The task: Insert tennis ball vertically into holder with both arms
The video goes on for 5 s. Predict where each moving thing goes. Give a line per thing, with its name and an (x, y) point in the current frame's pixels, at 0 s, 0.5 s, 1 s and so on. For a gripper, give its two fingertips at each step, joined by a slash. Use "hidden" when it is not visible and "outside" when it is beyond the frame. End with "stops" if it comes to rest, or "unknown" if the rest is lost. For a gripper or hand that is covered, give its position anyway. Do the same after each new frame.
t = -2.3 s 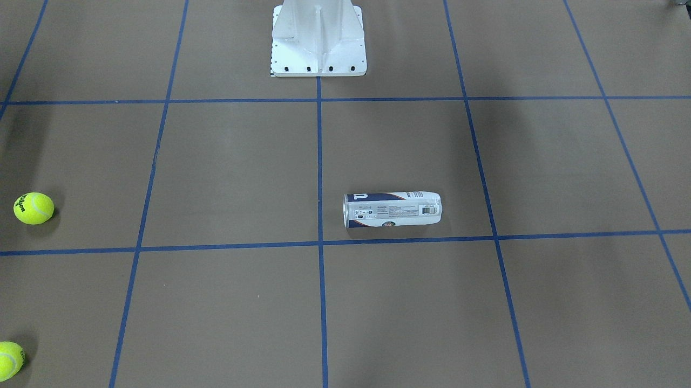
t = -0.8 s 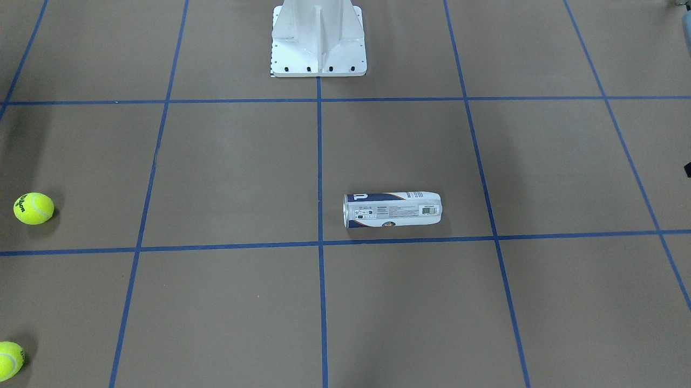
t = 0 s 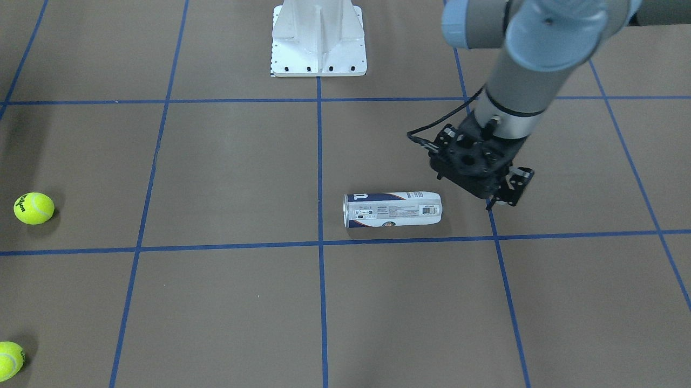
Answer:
robot's left gripper: (490, 204)/(446, 176) (400, 196)/(376, 176) (370, 183)/(351, 167) (369, 171)/(353, 153) (380, 174)/(364, 146) (380, 173)/(364, 146) (370, 173)/(355, 146) (363, 184)/(352, 158) (349, 204)/(343, 178) (347, 214)/(344, 185) (351, 223)/(347, 191)

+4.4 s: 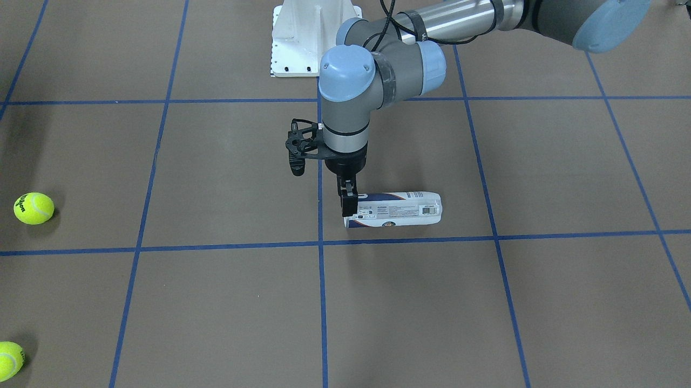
clear tennis ball can: (393, 209) (393, 209) (393, 209) (393, 209) (393, 209) (380, 201) (365, 193) (355, 192) (348, 196) (341, 199) (340, 204)
robot's left gripper: (347, 212)/(343, 184) (350, 223)/(346, 190) (352, 223)/(347, 190) (351, 223)/(347, 191) (351, 226)/(347, 194) (349, 224)/(346, 199) (333, 213)/(326, 187) (303, 200)/(282, 175) (347, 204)/(316, 178) (356, 197)/(326, 169) (357, 203)/(328, 176)

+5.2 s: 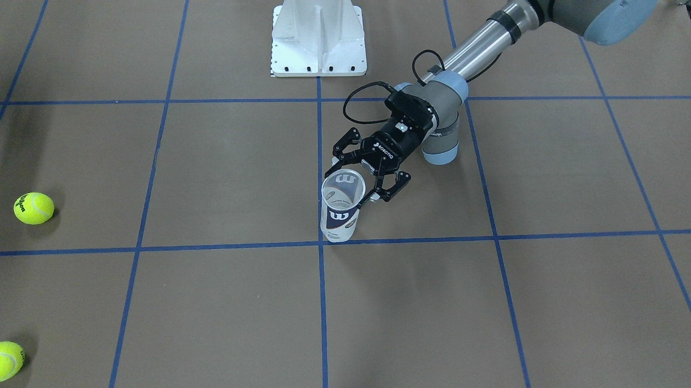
robot's left gripper: (356, 204)/(327, 178) (352, 203)/(325, 177) (358, 204)/(323, 173) (353, 194)/(317, 160) (361, 183)/(320, 149) (416, 172)/(374, 141) (453, 172)/(413, 147) (431, 186)/(394, 166) (416, 183)/(379, 164) (421, 186)/(384, 167) (423, 187)/(386, 169)
robot's right gripper: outside outside outside outside outside outside outside outside (3, 194)/outside (30, 204)/outside (44, 207)/(0, 212)

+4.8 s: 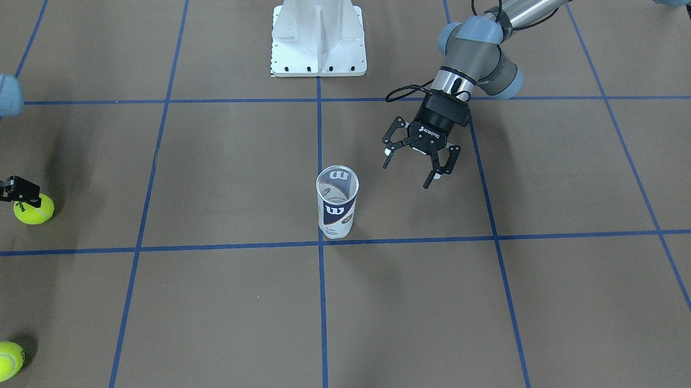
yellow tennis ball: (33, 208) (33, 208) (33, 208) (37, 209) (43, 210) (60, 211) (86, 214) (111, 216) (128, 216) (138, 215) (148, 214)
robot's left gripper: (423, 187)/(386, 169) (423, 187)/(386, 169) (423, 188)/(386, 169) (422, 187)/(385, 169) (416, 189)/(379, 171) (396, 195)/(359, 178) (371, 193)/(337, 177) (360, 197)/(324, 180) (358, 202)/(321, 185) (361, 214)/(323, 200) (359, 216)/(322, 201)
robot's right gripper: (40, 205)/outside (52, 209)/(9, 214) (57, 208)/(15, 214) (55, 209)/(24, 213) (59, 207)/(28, 213) (86, 215)/(55, 219) (110, 219)/(79, 222) (137, 218)/(106, 221) (153, 216)/(122, 218) (165, 215)/(134, 218) (171, 214)/(140, 217)

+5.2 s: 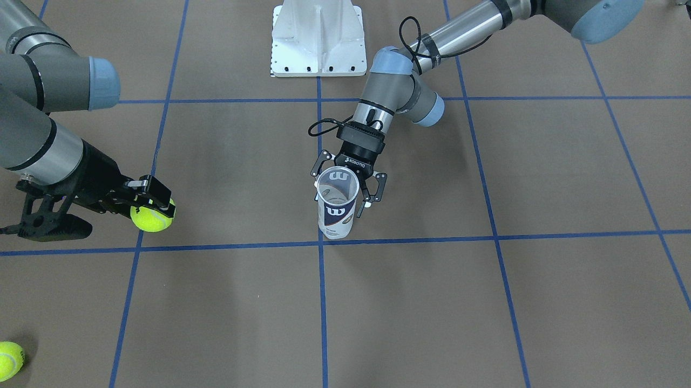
yellow tennis ball: (152, 213) (181, 208) (214, 195) (248, 181) (279, 172) (304, 168) (320, 169) (326, 177) (332, 184) (334, 200) (333, 214)
robot's right gripper: (174, 214)/(144, 217) (201, 209)/(170, 211) (244, 194)/(212, 196) (269, 181)/(237, 184) (299, 169)/(267, 172) (328, 163)/(295, 167) (345, 172)/(311, 175) (348, 187)/(315, 189) (353, 186)/(319, 189) (357, 184)/(314, 187) (362, 181)/(314, 185)

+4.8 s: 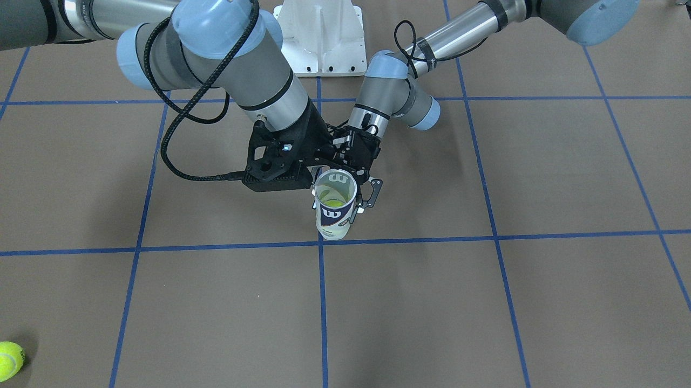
robot's right gripper: (360, 182)/(313, 186) (355, 184)/(307, 189) (267, 233)/(217, 240) (123, 282)/(66, 295) (46, 307)/outside (19, 333)/outside (15, 347)/outside (36, 355)/outside (38, 350)/outside (31, 350)/outside (25, 353)/outside

